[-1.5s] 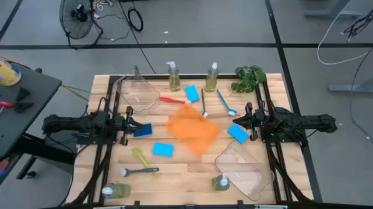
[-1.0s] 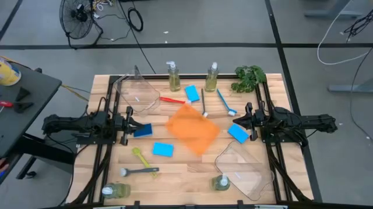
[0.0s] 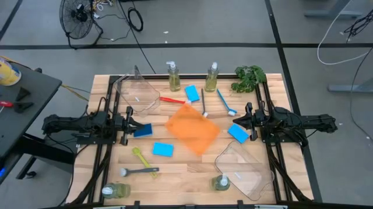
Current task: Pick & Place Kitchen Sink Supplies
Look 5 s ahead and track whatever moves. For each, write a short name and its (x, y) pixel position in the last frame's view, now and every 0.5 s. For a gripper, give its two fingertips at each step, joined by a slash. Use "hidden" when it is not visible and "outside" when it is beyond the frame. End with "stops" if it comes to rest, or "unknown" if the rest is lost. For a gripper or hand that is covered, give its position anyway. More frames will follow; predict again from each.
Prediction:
robot's left gripper: (145, 126)/(145, 128) (145, 126)/(145, 128) (145, 126)/(145, 128) (145, 126)/(145, 128) (145, 124)/(145, 126) (144, 123)/(144, 124) (136, 114)/(136, 115) (130, 111)/(130, 111) (112, 104)/(112, 104) (97, 99)/(97, 99) (97, 101)/(97, 101)
robot's right gripper: (233, 122)/(233, 121) (233, 121)/(233, 121) (233, 121)/(233, 121) (233, 122)/(233, 121) (233, 121)/(233, 121) (235, 119)/(235, 119) (238, 111)/(238, 111) (245, 103)/(245, 103) (252, 98)/(252, 98) (259, 97)/(259, 97) (267, 100)/(267, 100)

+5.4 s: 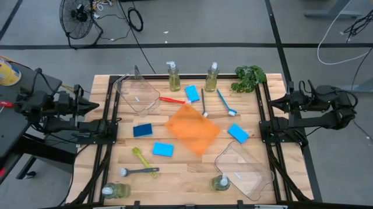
robot's right gripper: (267, 104)/(267, 104) (267, 104)/(267, 104) (267, 104)/(267, 104) (267, 104)/(267, 104) (267, 104)/(267, 104) (267, 102)/(267, 101) (258, 92)/(258, 91) (249, 88)/(251, 85) (235, 84)/(240, 76) (221, 82)/(228, 73) (216, 75)/(224, 68)

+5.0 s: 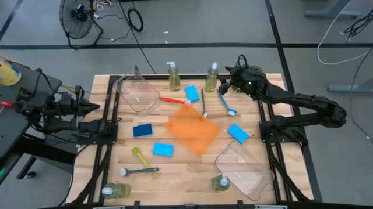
robot's right gripper: (216, 75)/(224, 68) (215, 76)/(222, 68) (216, 77)/(222, 69) (214, 73)/(221, 67) (211, 72)/(218, 65) (211, 69)/(218, 63) (209, 68)/(216, 63) (209, 68)/(216, 63) (210, 67)/(214, 64) stops

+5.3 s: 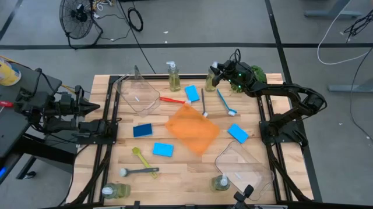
soap pump bottle: (212, 78) (212, 78) (212, 78) (212, 78) (213, 75) (210, 72) (205, 78) (199, 90) (196, 100) (193, 107) (189, 111)
robot's right gripper: (210, 67)/(213, 65) (210, 67)/(213, 65) (210, 67)/(213, 65) (211, 67)/(213, 64) (212, 64)/(215, 61) (210, 58)/(213, 55) (203, 68)/(205, 64) (197, 82)/(198, 78) (195, 93)/(195, 88) (190, 103)/(190, 98) (185, 108)/(185, 103)

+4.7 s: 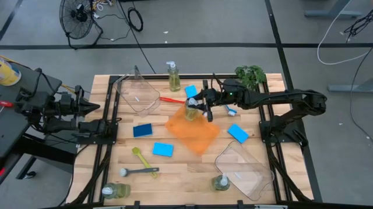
robot's right gripper: (188, 106)/(188, 101) (184, 109)/(183, 104) (183, 110)/(182, 106) (183, 110)/(182, 104) (182, 109)/(182, 101) (183, 107)/(183, 96) (189, 105)/(189, 93) (196, 92)/(199, 81) (203, 93)/(207, 84) (212, 92)/(219, 85) (219, 96)/(227, 90)

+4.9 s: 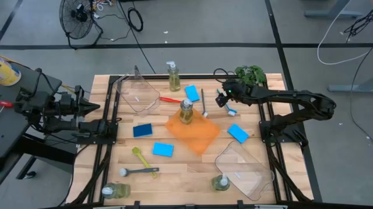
blue dish brush: (227, 103) (227, 103) (227, 103) (227, 103) (226, 104) (224, 105) (223, 100) (228, 100) (228, 105) (229, 113) (231, 122)
robot's right gripper: (219, 94)/(227, 88) (220, 100)/(227, 94) (220, 104)/(228, 99) (221, 108)/(229, 103) (223, 108)/(227, 106) (223, 108)/(224, 107) (222, 103)/(222, 103) (228, 104)/(228, 104) (227, 108)/(227, 107) (230, 107)/(230, 106) (232, 119)/(233, 119)

